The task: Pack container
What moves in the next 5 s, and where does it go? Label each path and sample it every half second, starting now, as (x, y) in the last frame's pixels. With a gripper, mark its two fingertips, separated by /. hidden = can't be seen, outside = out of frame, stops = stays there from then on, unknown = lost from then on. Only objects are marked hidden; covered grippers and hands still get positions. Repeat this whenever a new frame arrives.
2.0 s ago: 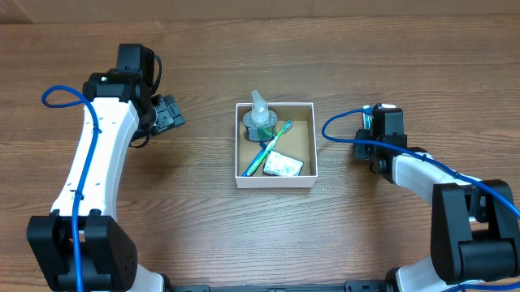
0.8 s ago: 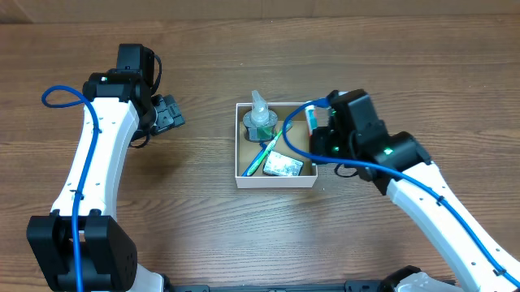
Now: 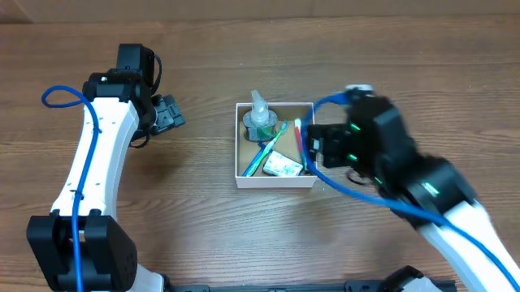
robot's left gripper: (132, 140)/(171, 122) (132, 140)/(171, 122) (132, 140)/(171, 122) (132, 140)/(171, 122) (132, 140)/(171, 122) (132, 140)/(171, 122) (132, 140)/(171, 122) (132, 140)/(171, 122) (131, 140)/(171, 122) (95, 135)/(141, 108) (32, 226)/(85, 204)
robot's right gripper: (305, 133)/(349, 130) (410, 224)/(452, 216) (410, 227)/(454, 220) (439, 192)/(491, 194) (384, 162)/(433, 153) (375, 159)/(420, 153) (362, 168)/(405, 160) stops

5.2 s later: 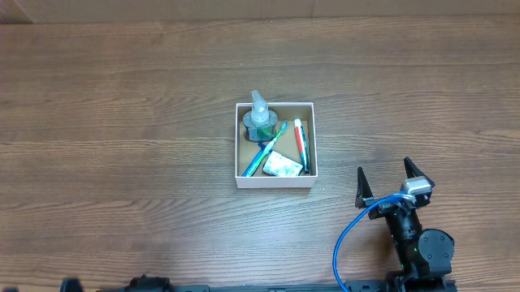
robot's left gripper: (16, 277)/(69, 266) outside (55, 285)/(103, 275) (123, 170)/(165, 170) (143, 166)/(188, 173) (149, 169)/(193, 178) (128, 174)/(173, 171) stops

